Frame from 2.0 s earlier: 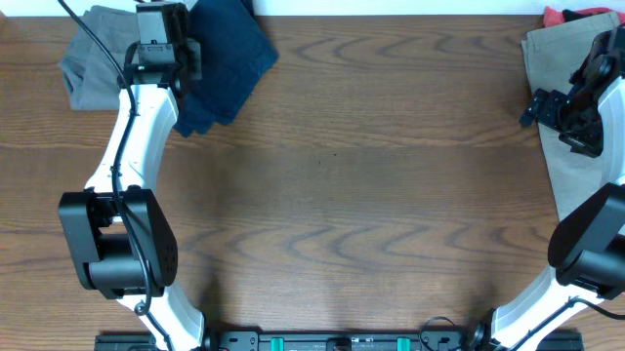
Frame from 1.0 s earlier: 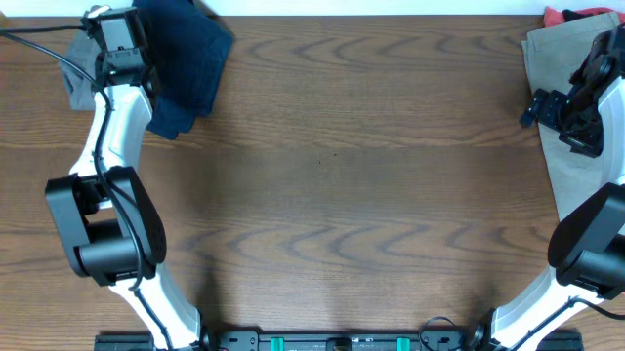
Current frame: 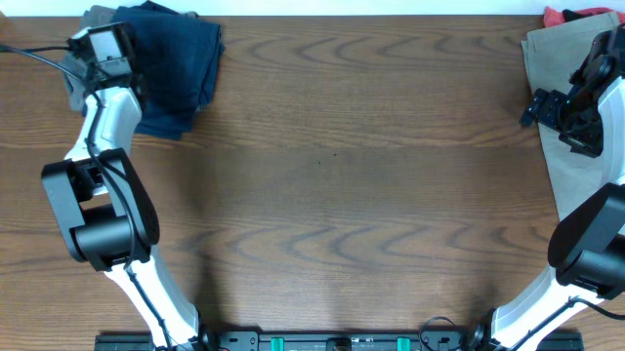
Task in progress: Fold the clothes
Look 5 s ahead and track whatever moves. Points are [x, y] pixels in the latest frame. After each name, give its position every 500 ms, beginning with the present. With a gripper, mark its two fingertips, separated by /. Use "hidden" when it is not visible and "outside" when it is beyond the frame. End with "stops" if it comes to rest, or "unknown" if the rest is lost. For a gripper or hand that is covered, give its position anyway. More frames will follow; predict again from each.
robot's left gripper: [106, 73]/[125, 61] [138, 83]/[156, 72] [141, 103]/[164, 92] [113, 97]/[149, 75] [161, 161]/[199, 141] [185, 244]/[229, 225] [180, 244]/[225, 224] [175, 200]/[224, 195] [186, 196]/[233, 200] [177, 192]/[224, 193] [165, 192]/[213, 190]

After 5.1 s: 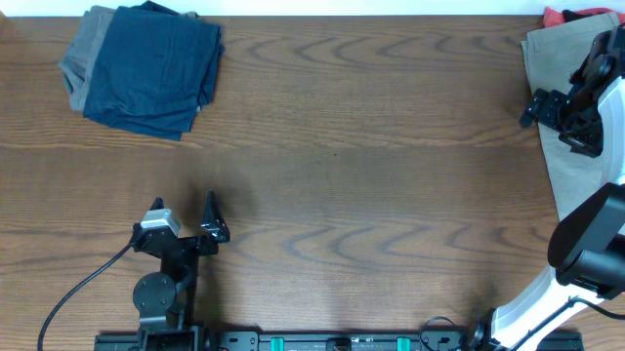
robot's right gripper: [525, 125]/[572, 147] [525, 125]/[572, 147] [525, 125]/[572, 147] [525, 125]/[572, 147] [525, 125]/[572, 147] [525, 125]/[572, 147] [523, 124]/[570, 146] [455, 96]/[511, 103] [405, 139]/[467, 123] [455, 157]/[519, 151] [453, 197]/[508, 187]

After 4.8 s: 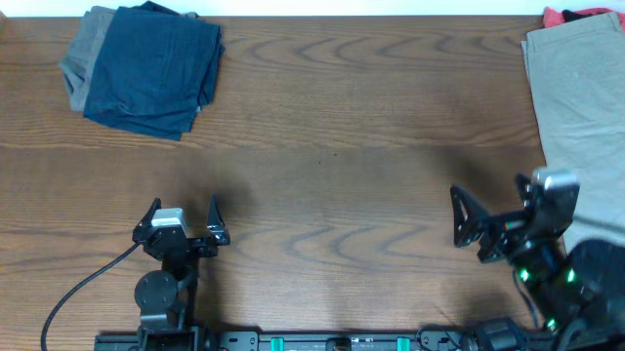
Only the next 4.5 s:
robot's right gripper: [453, 184]/[512, 175] [442, 204]/[492, 195] [433, 204]/[480, 192] [445, 198]/[496, 192] stops

